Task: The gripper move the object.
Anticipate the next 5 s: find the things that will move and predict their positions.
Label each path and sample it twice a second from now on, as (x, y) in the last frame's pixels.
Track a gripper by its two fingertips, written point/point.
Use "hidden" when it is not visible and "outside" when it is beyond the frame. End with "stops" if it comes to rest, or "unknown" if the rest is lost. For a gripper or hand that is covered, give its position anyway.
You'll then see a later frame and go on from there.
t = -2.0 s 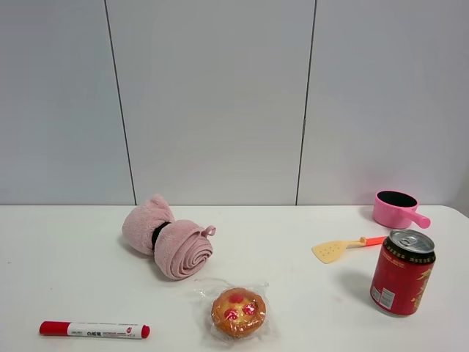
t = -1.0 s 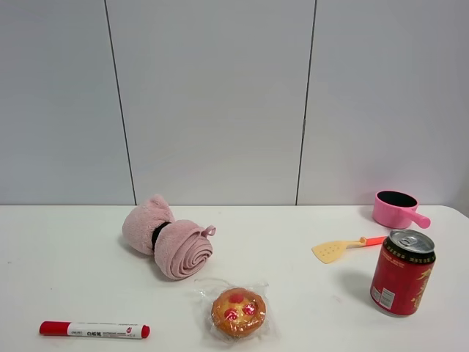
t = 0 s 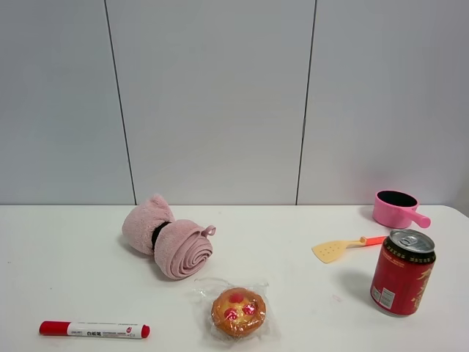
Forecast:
rolled pink towel with black band: (168, 238) (168, 238) (168, 238) (168, 238) (168, 238) (168, 238) (168, 238) (168, 238) (167, 239) (169, 238) (213, 174)
black two-finger gripper: outside (98, 154)/(148, 155) (135, 163)/(188, 163) (150, 175)/(204, 176) (143, 185)/(198, 186) (149, 188)/(204, 176) (150, 219)/(202, 202) (137, 237)/(187, 220) (139, 247)/(189, 230) (151, 239)/(181, 233) (202, 175)/(224, 178)

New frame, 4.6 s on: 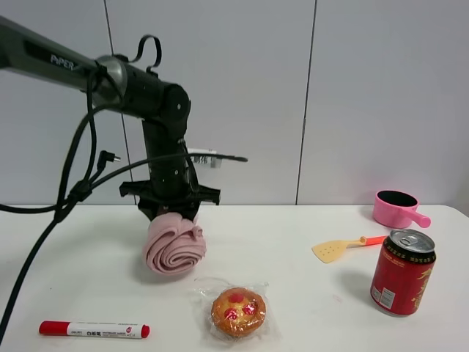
rolled pink towel with black band: (172, 232) (228, 151) (284, 70) (305, 134) (302, 178) (305, 190) (315, 201) (329, 212) stops
black two-finger gripper: (156, 229)/(186, 229) (220, 154)/(239, 158) (284, 79)/(292, 88) (304, 146)/(298, 163) (300, 191)/(290, 208) (304, 202)/(295, 218) (310, 207)/(300, 221) (316, 191)/(303, 203) (259, 134)/(260, 144) (122, 61)/(158, 75) outside

